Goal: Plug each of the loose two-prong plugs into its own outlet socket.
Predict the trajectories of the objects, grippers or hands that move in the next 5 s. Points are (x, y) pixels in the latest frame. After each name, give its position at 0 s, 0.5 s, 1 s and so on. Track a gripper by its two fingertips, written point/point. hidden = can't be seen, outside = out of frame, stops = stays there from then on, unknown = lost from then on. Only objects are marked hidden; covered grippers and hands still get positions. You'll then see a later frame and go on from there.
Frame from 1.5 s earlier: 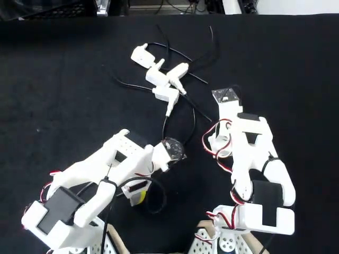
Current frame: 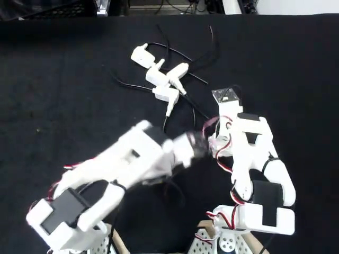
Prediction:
white two-prong plug with black cord: hidden hidden hidden hidden hidden hidden (178, 139) (176, 144) (173, 148) (173, 153) (174, 156)
left gripper: (146, 181)/(149, 183) (167, 161)/(171, 165) (190, 146)/(193, 151) (195, 138)/(201, 145) (188, 136)/(194, 143) (182, 134)/(187, 140) (176, 133)/(182, 139) (177, 136)/(183, 142) (177, 139)/(184, 145) (179, 143)/(185, 149) (181, 146)/(185, 153)
right gripper: (218, 149)/(225, 149) (220, 146)/(227, 146) (233, 128)/(246, 127) (249, 99)/(275, 101) (223, 117)/(243, 114) (197, 135)/(211, 128) (177, 148)/(186, 138) (183, 139)/(191, 132) (190, 131)/(195, 127) (189, 128)/(194, 126) (185, 130)/(189, 128)

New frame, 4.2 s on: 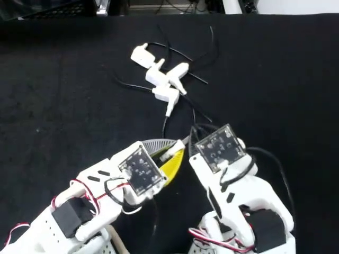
white two-prong plug with black cord: (172, 150) (174, 154) (173, 156) (170, 148) hidden hidden hidden (109, 153) (115, 151) (119, 155) (124, 161)
left gripper: (177, 141)/(184, 147) (180, 144)/(185, 151) (180, 147)/(184, 154) (176, 139)/(181, 146) (155, 136)/(162, 141) (124, 141)/(131, 143) (105, 147)/(112, 146) (105, 151)/(112, 148) (113, 152)/(119, 146) (118, 157)/(123, 150) (122, 163)/(129, 157)
right gripper: (192, 127)/(197, 124) (187, 129)/(192, 127) (183, 130)/(188, 128) (182, 132)/(186, 130) (190, 134)/(194, 132) (204, 135)/(208, 133) (208, 135)/(212, 134) stops

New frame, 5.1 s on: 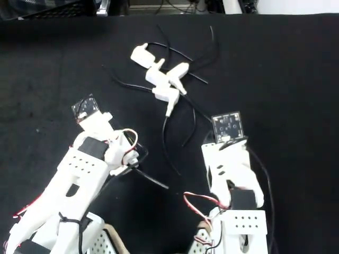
white two-prong plug with black cord: (126, 162) (126, 162) (126, 162) (118, 167) (97, 169) (87, 175) (83, 176) (80, 177) (77, 178) (74, 175) (67, 176)
white outlet socket with black cord: (124, 164) (124, 164) (124, 164) (117, 170) (96, 175) (86, 184) (81, 186) (76, 188) (72, 189) (69, 188) (66, 188)
left gripper: (123, 165)/(130, 158) (124, 165)/(130, 158) (124, 165)/(130, 159) (116, 170)/(122, 164) (94, 171)/(101, 166) (84, 177)/(93, 171) (80, 178)/(95, 171) (76, 178)/(96, 171) (70, 176)/(95, 165) (53, 163)/(78, 139) (25, 172)/(52, 153)
right gripper: (208, 135)/(212, 134) (208, 135)/(212, 134) (208, 135)/(212, 134) (208, 135)/(212, 134) (208, 135)/(212, 134) (208, 135)/(212, 134) (208, 135)/(212, 134) (208, 135)/(212, 134) (208, 135)/(212, 134) (208, 135)/(212, 134) (199, 139)/(204, 137)

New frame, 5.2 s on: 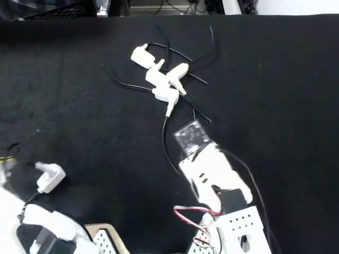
white two-prong plug with black cord: (51, 169) (78, 183) (78, 183) (78, 183) hidden hidden hidden hidden hidden hidden hidden
white outlet socket with black cord: (50, 181) (64, 189) (64, 189) (64, 189) (63, 190) (61, 192) (60, 194) (61, 181) (77, 139) (107, 90) (145, 78)
right gripper: (183, 146)/(188, 143) (169, 156)/(174, 152) (123, 172)/(129, 161) (79, 187)/(86, 169) (69, 191)/(75, 173) (65, 192)/(72, 176) (64, 192)/(69, 180) (66, 178)/(72, 168) (82, 138)/(90, 129) (115, 90)/(124, 82) (153, 82)/(163, 75)

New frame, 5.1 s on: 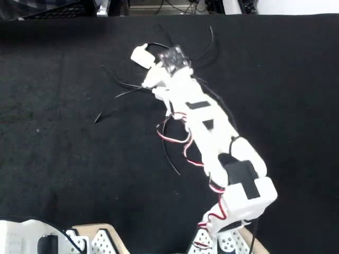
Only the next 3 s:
left gripper: outside outside (8, 143)/(39, 127) (32, 146)/(66, 135) (65, 150)/(103, 145) (79, 158)/(119, 155) (82, 168)/(122, 167)
right gripper: (160, 83)/(171, 75) (182, 78)/(199, 71) (206, 85)/(224, 78) (213, 113)/(225, 110) (209, 136)/(215, 134) (208, 152)/(213, 151) (217, 167)/(223, 166)

